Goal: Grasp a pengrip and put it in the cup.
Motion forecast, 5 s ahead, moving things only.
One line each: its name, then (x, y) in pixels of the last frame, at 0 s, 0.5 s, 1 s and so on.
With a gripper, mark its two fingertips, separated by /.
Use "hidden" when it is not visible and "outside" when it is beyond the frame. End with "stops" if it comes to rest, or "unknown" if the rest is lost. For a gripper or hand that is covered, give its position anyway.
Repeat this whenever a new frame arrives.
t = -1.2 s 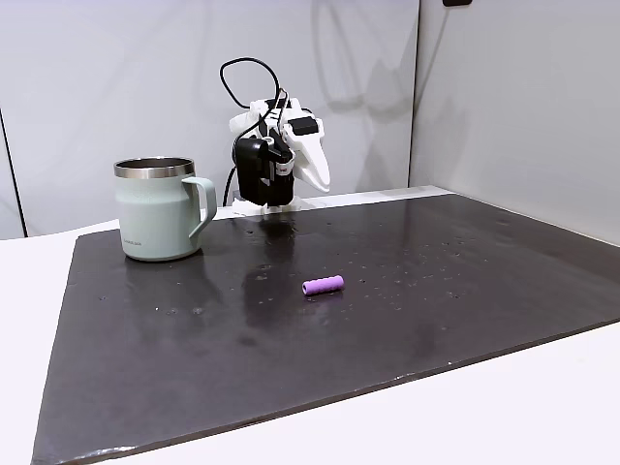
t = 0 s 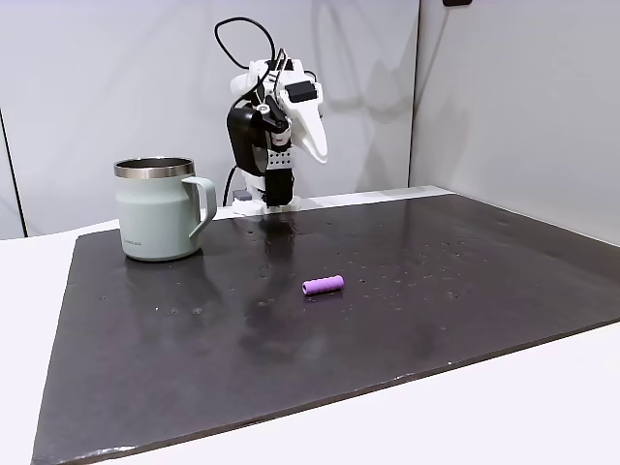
purple pen grip: (323, 285) (323, 285) (323, 285) (323, 285) (323, 285) (323, 285) (320, 281) (303, 224) (283, 155) (263, 86) (218, 87)
white robot gripper: (325, 156)/(324, 162) (330, 127)/(326, 140) (351, 159)/(336, 171) (342, 219)/(324, 216) (333, 266)/(315, 258) (329, 289)/(315, 278) (320, 285)/(315, 279) (301, 226)/(300, 224) (281, 156)/(281, 155) (261, 85)/(262, 87) (216, 86)/(219, 88)

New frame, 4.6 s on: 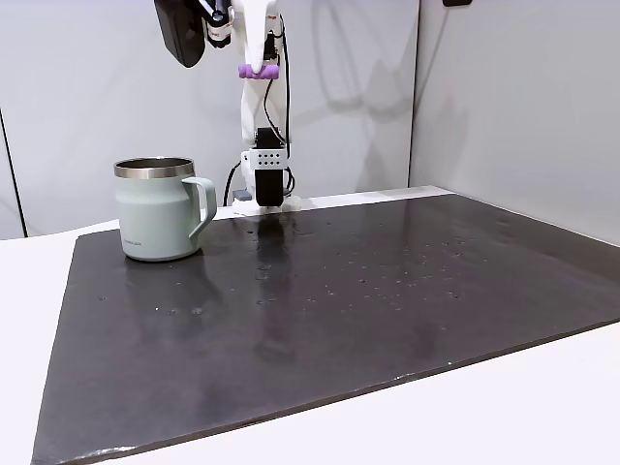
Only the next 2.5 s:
purple pen grip: (259, 72) (208, 91) (165, 109) (153, 119) hidden hidden
white robot gripper: (257, 71)/(259, 74) (206, 90)/(209, 92) (162, 108)/(166, 109) (148, 117)/(154, 119) (141, 105)/(153, 121) (135, 94)/(152, 122)

